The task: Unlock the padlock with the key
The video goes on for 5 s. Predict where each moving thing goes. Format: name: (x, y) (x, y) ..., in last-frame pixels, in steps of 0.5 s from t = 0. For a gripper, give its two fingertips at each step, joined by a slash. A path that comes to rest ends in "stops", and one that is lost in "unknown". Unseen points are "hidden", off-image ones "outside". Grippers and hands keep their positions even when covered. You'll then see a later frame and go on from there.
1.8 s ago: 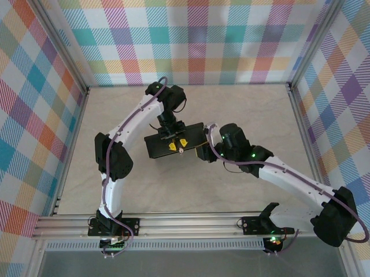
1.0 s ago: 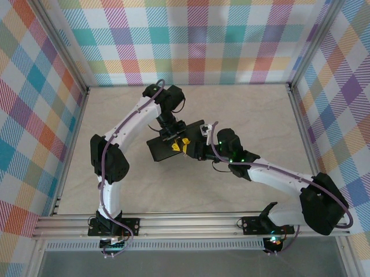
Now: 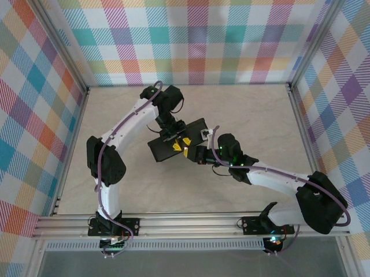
small black padlock: (181, 142) (182, 140) (182, 139) (183, 137) (183, 134) stops
small silver keys on ring: (185, 149) (185, 148) (185, 146) (186, 145) (186, 142) (187, 140) (188, 141) (188, 141) hidden hidden hidden
robot's left gripper: (182, 148)/(187, 145) (182, 148)/(187, 144) (180, 146)/(189, 140) (174, 135)/(182, 129) (149, 117)/(160, 115) (156, 113)/(165, 110) (157, 123)/(165, 121) (163, 127)/(171, 124) (164, 128)/(171, 125) stops
robot's right gripper: (184, 152)/(187, 152) (185, 151)/(185, 151) (184, 149)/(184, 149) (184, 148)/(185, 148) (182, 143)/(184, 143) (185, 140)/(191, 141) (194, 141)/(199, 139) (195, 146)/(198, 139) (191, 144)/(194, 137) (188, 143)/(190, 137) (188, 140)/(189, 137)

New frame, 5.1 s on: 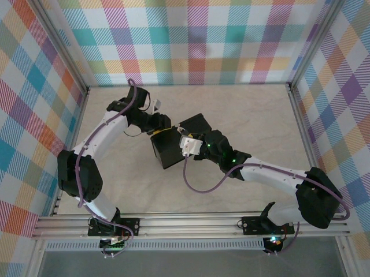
black tin box with painted lid: (182, 141) (182, 140) (182, 139) (183, 136) (182, 136) (182, 136) (182, 136) (182, 136) (182, 135) (182, 133) (182, 130)
small black padlock: (183, 132) (183, 130) (186, 129) (187, 126) (187, 125) (187, 125) (186, 125) (186, 125) (185, 124) (183, 122) (182, 118)
robot's left gripper: (163, 130)/(171, 128) (165, 134)/(172, 131) (165, 135)/(172, 132) (164, 135)/(172, 132) (165, 137)/(173, 135) (166, 136)/(173, 134) (165, 137)/(173, 135) (164, 138)/(172, 136) (165, 139)/(172, 137) (172, 142)/(178, 140) (174, 140)/(180, 138)
robot's right gripper: (188, 139)/(189, 137) (192, 134)/(193, 133) (199, 131)/(200, 129) (194, 128)/(196, 128) (195, 129)/(199, 129) (198, 126)/(203, 127) (194, 124)/(201, 121) (189, 124)/(196, 120) (188, 122)/(191, 121) (186, 120)/(188, 120) (184, 116)/(185, 116)

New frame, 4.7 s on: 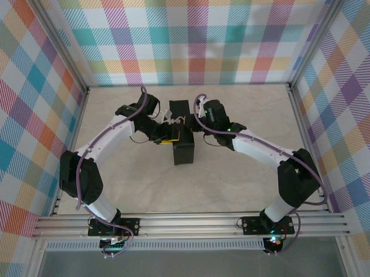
black tin box with painted lid: (182, 133) (182, 127) (183, 122) (182, 120) (181, 119) stops
small black padlock: (182, 121) (182, 116) (183, 110) (183, 108) (181, 107) (180, 105) (194, 109) (218, 124) (226, 145) stops
small silver keys on ring: hidden hidden hidden hidden hidden hidden hidden (215, 127) (224, 149) (226, 152) (226, 152)
robot's left gripper: (173, 142)/(179, 140) (174, 139)/(180, 138) (174, 141)/(180, 140) (169, 136)/(176, 133) (170, 122)/(177, 120) (171, 117)/(174, 116) (171, 117)/(173, 116) (170, 122)/(176, 120) (165, 116)/(173, 113) (152, 122)/(161, 119) (143, 128)/(153, 124)
robot's right gripper: (185, 119)/(187, 119) (184, 114)/(185, 114) (186, 107)/(188, 108) (187, 105)/(189, 106) (185, 105)/(187, 106) (179, 101)/(181, 102) (177, 93)/(179, 93) (221, 112)/(223, 113) (225, 142)/(230, 144) (195, 120)/(212, 120) (174, 120)/(193, 118)

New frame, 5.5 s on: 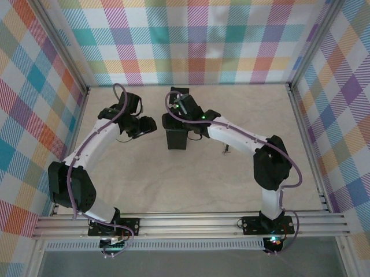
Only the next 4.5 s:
black tin box with painted lid: (178, 118) (182, 119) (190, 120) (193, 123) (191, 126) (191, 128) (192, 126) (194, 125) (196, 126) (198, 128)
robot's left gripper: (144, 132)/(153, 129) (142, 132)/(151, 128) (157, 135)/(166, 133) (174, 126)/(183, 123) (169, 130)/(178, 128) (166, 129)/(175, 127) (166, 131)/(175, 130) (166, 130)/(174, 128) (168, 129)/(175, 127) (163, 129)/(177, 126)
robot's right gripper: (167, 120)/(187, 118) (172, 122)/(190, 122) (192, 122)/(204, 126) (198, 126)/(206, 133) (197, 138)/(205, 148) (199, 132)/(212, 140) (197, 132)/(210, 141) (204, 129)/(215, 138) (210, 127)/(222, 136) (223, 126)/(240, 130)

